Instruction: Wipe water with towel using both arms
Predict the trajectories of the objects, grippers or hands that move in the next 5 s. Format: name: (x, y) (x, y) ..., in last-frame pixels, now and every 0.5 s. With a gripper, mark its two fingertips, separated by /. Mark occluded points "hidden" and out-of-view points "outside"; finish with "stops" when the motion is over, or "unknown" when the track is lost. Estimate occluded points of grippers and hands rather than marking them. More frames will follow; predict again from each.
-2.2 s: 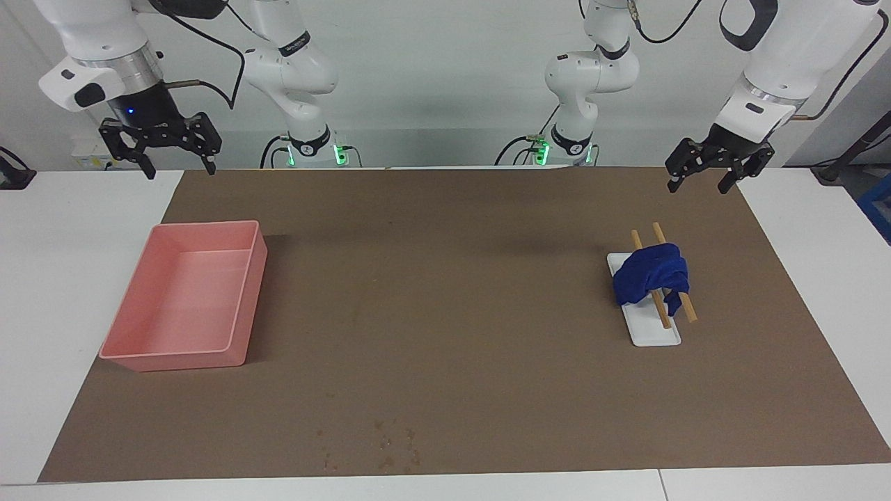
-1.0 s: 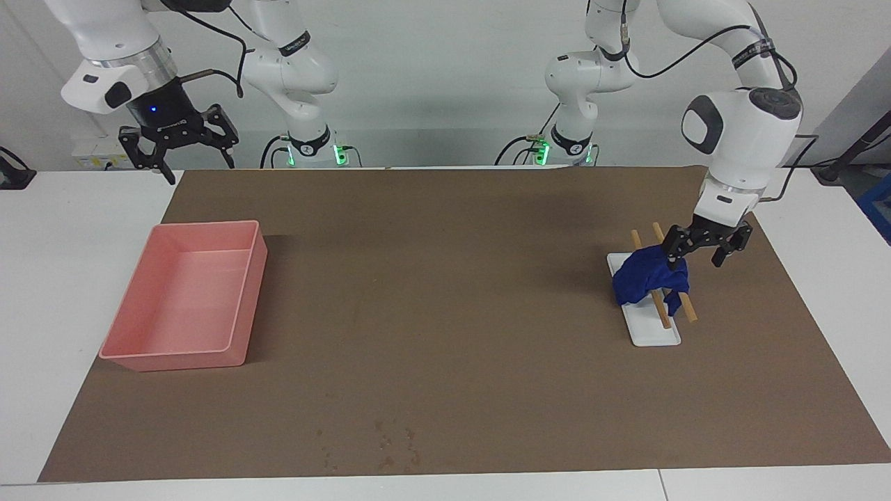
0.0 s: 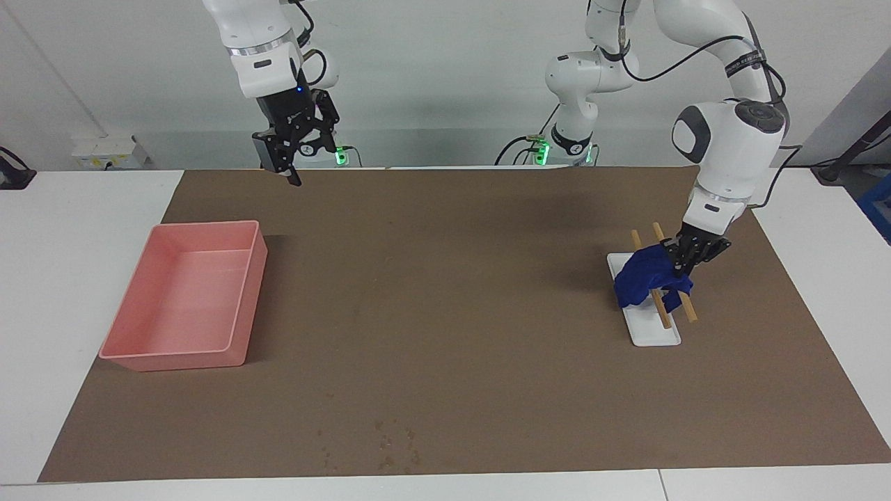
blue towel: (651, 277) (658, 258) (600, 225) (551, 211) (501, 196) (463, 186) (453, 195) (420, 217) (366, 262) (355, 295) (343, 312)
robot's left gripper: (679, 276)/(686, 275) (691, 247)/(695, 245) (632, 208)/(631, 205) (542, 185)/(541, 180) (492, 168)/(492, 164) (478, 162)/(478, 157) (478, 163)/(478, 158) (497, 181)/(496, 162) (567, 210)/(584, 187) (634, 209)/(673, 199) (671, 192)/(717, 190)
robot's right gripper: (297, 183)/(330, 153) (350, 194)/(376, 165) (402, 197)/(423, 169) (448, 198)/(470, 170) (452, 195)/(473, 168) (452, 195)/(474, 168) (461, 190)/(466, 184) (402, 219)/(406, 215) (360, 265)/(364, 262) (345, 296)/(348, 292) (335, 315)/(338, 311)

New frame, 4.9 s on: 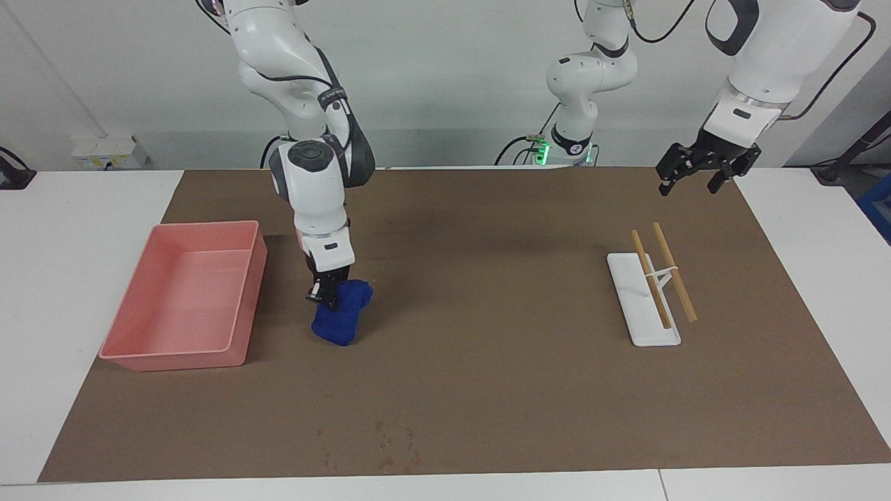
blue towel: (341, 310) (348, 312) (363, 291) (384, 275) (410, 258) (416, 255) (388, 269) (356, 298) (341, 313) (321, 312) (286, 268)
robot's right gripper: (334, 313)/(336, 309) (351, 306)/(355, 302) (365, 283)/(368, 279) (391, 265)/(395, 262) (416, 250)/(421, 249) (417, 248)/(421, 247) (379, 269)/(382, 266) (349, 300)/(352, 297) (320, 323)/(323, 319) (312, 307)/(316, 303) (278, 254)/(282, 250)

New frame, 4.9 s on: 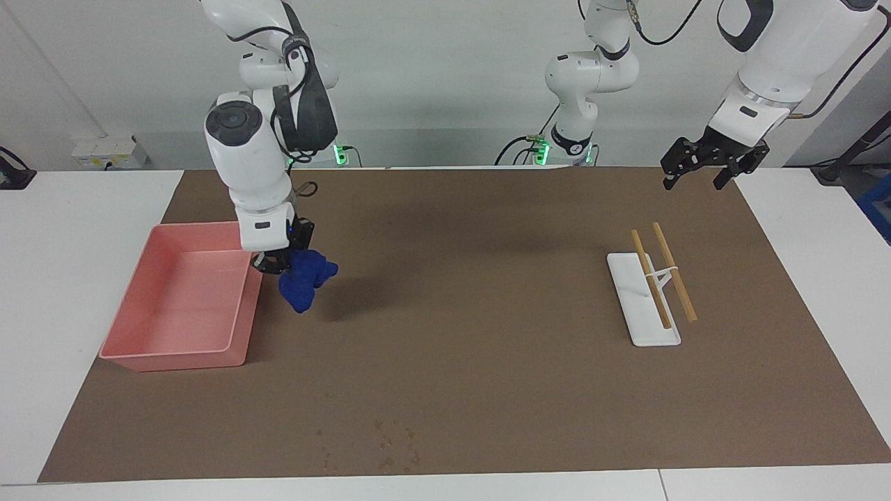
blue towel: (305, 278) (232, 240) (200, 252) (197, 275) (201, 290) (205, 299) stops
robot's right gripper: (292, 273)/(297, 269) (219, 232)/(225, 228) (173, 252)/(179, 248) (183, 281)/(189, 277) (187, 285)/(194, 280) (167, 285)/(199, 262) (189, 241)/(233, 217) (222, 197)/(274, 181) (227, 181)/(280, 169) (226, 187)/(279, 174) (228, 188)/(280, 175)

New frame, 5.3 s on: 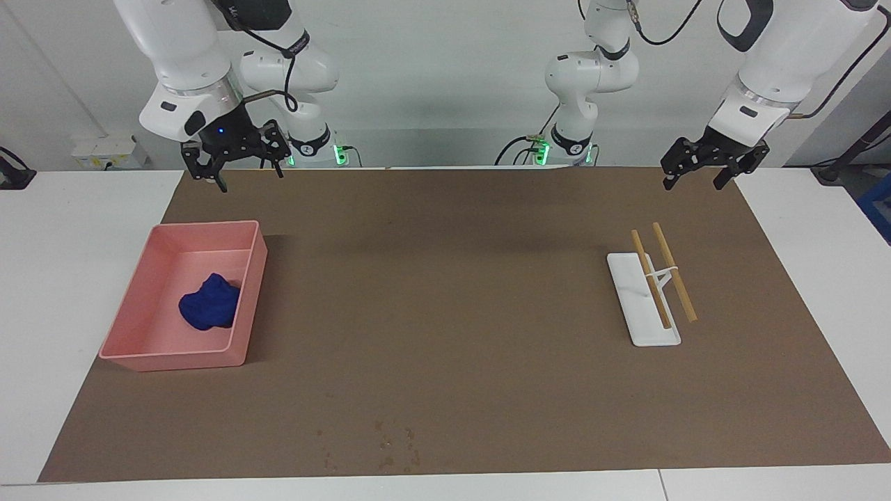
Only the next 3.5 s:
robot's right gripper: (227, 188)/(279, 175) (223, 188)/(275, 175) (215, 188)/(268, 176) (195, 186)/(248, 176) (180, 186)/(234, 177) stops

